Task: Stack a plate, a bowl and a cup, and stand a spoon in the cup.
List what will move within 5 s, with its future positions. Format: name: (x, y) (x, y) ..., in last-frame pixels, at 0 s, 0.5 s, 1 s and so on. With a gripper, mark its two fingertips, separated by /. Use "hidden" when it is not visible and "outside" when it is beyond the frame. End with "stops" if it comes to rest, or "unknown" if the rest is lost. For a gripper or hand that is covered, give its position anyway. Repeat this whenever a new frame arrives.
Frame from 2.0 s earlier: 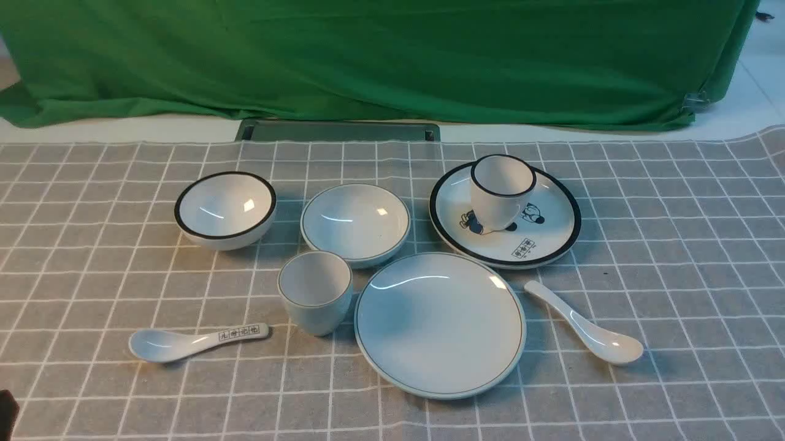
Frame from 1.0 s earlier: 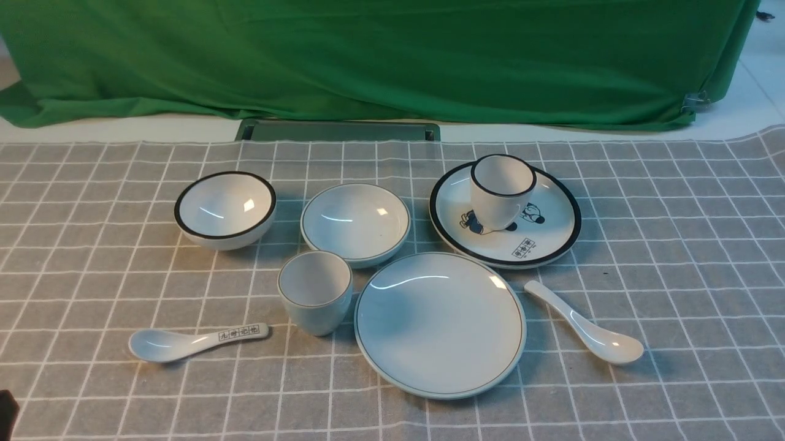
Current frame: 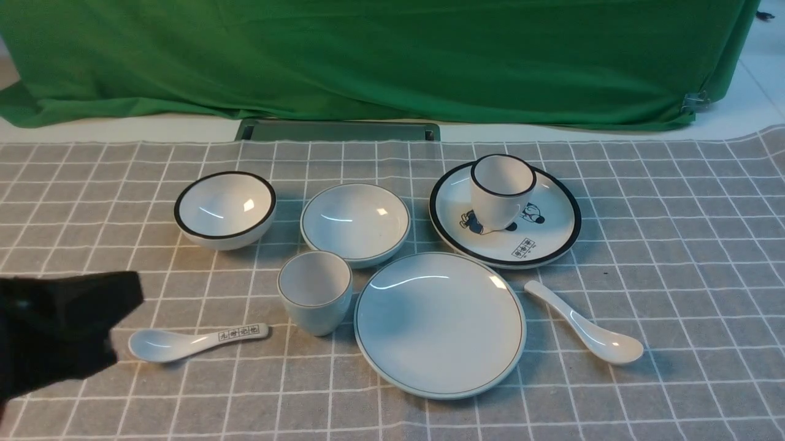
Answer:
white bowl with thin rim line: (355, 225) (355, 225) (355, 225) (353, 225) (348, 223) (356, 222) (412, 282) (432, 296) (435, 304) stops
robot's left gripper: (114, 289)/(116, 289) (302, 287)/(303, 288) (396, 221)/(398, 222) (390, 219)/(412, 236) (382, 227)/(403, 244) (386, 226)/(388, 228) (464, 299)/(465, 301) (471, 326)/(472, 329) (455, 329)/(477, 362) (375, 285)/(385, 300) (317, 293)/(334, 320)

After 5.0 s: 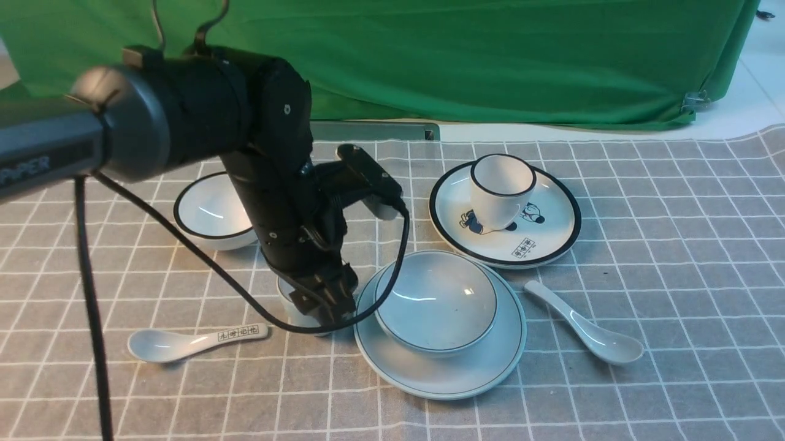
white cup with thin rim line: (315, 293) (354, 271) (418, 253) (431, 277) (438, 281) stops
plain white ceramic spoon: (587, 327) (587, 327) (587, 327) (587, 327) (587, 327) (587, 327) (587, 327) (588, 326) (599, 333) (600, 263) (443, 208)
robot's left gripper: (317, 293)/(334, 320) (328, 311)/(330, 313) (429, 312)/(430, 315) (442, 304)/(443, 306) (442, 289)/(452, 319) (427, 168)/(445, 192) (277, 237)/(277, 238) (254, 300)/(255, 301) stops
robot's right gripper: outside outside outside outside outside (634, 350)/(667, 325) (556, 305)/(580, 286) (539, 309)/(561, 292) (556, 317)/(565, 310) (567, 214)/(582, 207) (431, 162)/(449, 154)

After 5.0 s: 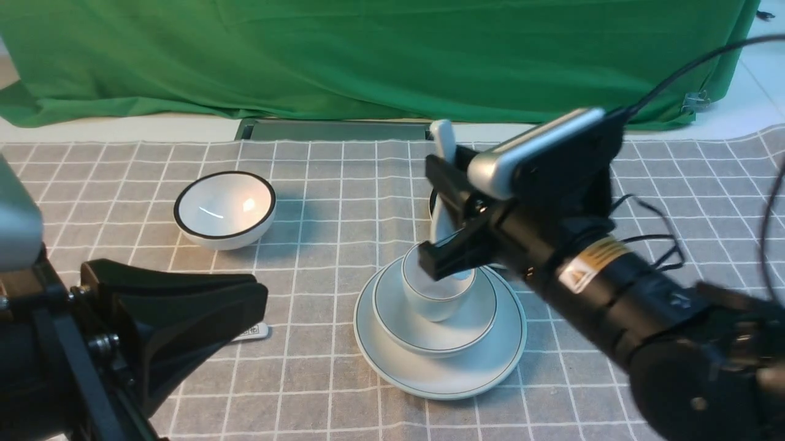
plain white ceramic spoon: (443, 208) (440, 225) (436, 237) (430, 247) stops
robot's left gripper: (252, 297)/(253, 298) (251, 300)/(252, 301) (250, 302)/(251, 303) (247, 316)/(248, 317) (213, 347)/(214, 348) (210, 383)/(210, 384) (213, 414)/(215, 415) stops
robot's right gripper: (431, 162)/(449, 154) (413, 197)/(429, 189) (428, 206)/(443, 200) (419, 206)/(448, 195) (518, 265)/(539, 250) (607, 359)/(618, 350) (634, 335)/(645, 328) outside outside stops

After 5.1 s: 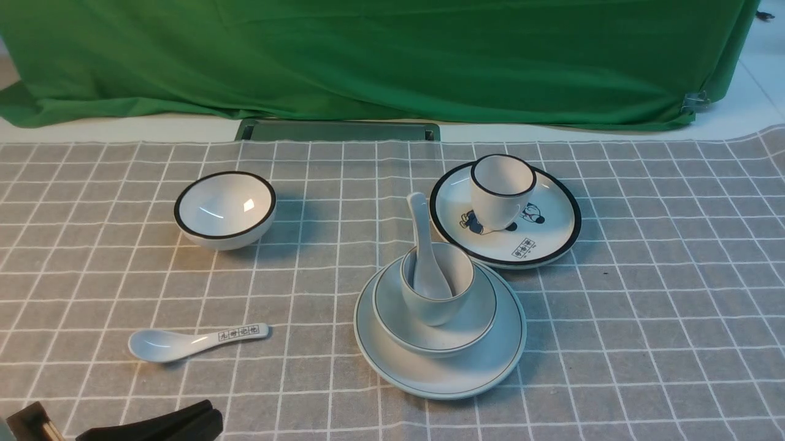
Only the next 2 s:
robot's left gripper: (214, 418)/(215, 420) (91, 338)/(93, 339) (17, 404)/(20, 404) stops

